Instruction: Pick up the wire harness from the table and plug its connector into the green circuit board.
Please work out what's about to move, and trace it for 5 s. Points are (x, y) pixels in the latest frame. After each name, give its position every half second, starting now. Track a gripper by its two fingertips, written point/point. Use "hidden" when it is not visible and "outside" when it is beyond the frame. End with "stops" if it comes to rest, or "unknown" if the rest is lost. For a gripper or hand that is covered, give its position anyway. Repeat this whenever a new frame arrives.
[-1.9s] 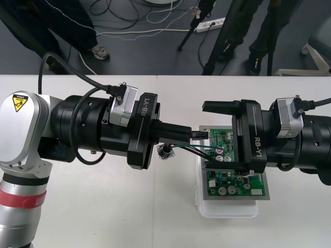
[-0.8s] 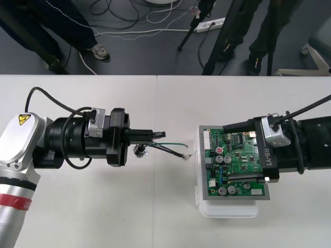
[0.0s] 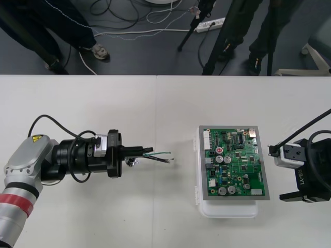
wire harness with connector: (146, 157) (151, 160) (157, 163) (165, 166) (170, 166) (173, 164) (176, 165) (179, 167) (182, 168) stops
robot's left gripper: (140, 154)/(140, 153) (145, 161)/(145, 160) (152, 162)/(152, 161) (161, 165)/(161, 164) (168, 165)/(168, 164) (173, 161)/(173, 160) (180, 164)/(180, 162) (186, 169)/(186, 168) (190, 171)/(190, 170) stops
robot's right gripper: (280, 193)/(275, 156) (289, 190)/(285, 154) (287, 191)/(284, 157) (278, 183)/(269, 150) (272, 178)/(264, 146) (265, 179)/(258, 147) stops

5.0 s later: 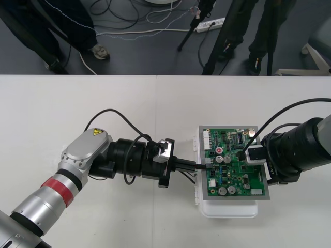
robot's left gripper: (192, 171)/(192, 170) (192, 170)/(192, 169) (193, 171)/(193, 170) (194, 171)/(194, 170) (196, 170)/(196, 169) (196, 170)/(197, 169) (196, 173)/(197, 167) (187, 183)/(190, 149) (164, 173)/(166, 141) (133, 163)/(135, 130) (108, 167)/(112, 134)
robot's right gripper: (265, 179)/(257, 147) (265, 179)/(257, 147) (264, 179)/(256, 147) (264, 179)/(256, 147) (264, 179)/(256, 147) (265, 179)/(257, 147) (265, 179)/(257, 147) (265, 179)/(257, 147) (265, 179)/(256, 147) (278, 173)/(267, 141) (298, 175)/(289, 139)

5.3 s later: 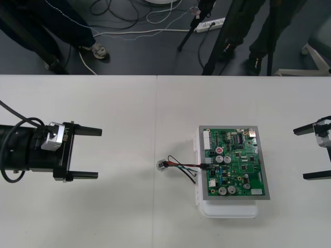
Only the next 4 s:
robot's left gripper: (94, 176)/(99, 138) (64, 182)/(71, 143) (48, 181)/(56, 142) (46, 186)/(56, 146) (43, 185)/(54, 144) (41, 183)/(51, 143) stops
robot's right gripper: (303, 172)/(294, 133) (297, 172)/(291, 131) (297, 177)/(292, 135) (298, 177)/(294, 136) (299, 177)/(294, 136) (291, 183)/(284, 141) (280, 184)/(272, 142) (277, 183)/(270, 142) (276, 186)/(267, 144)

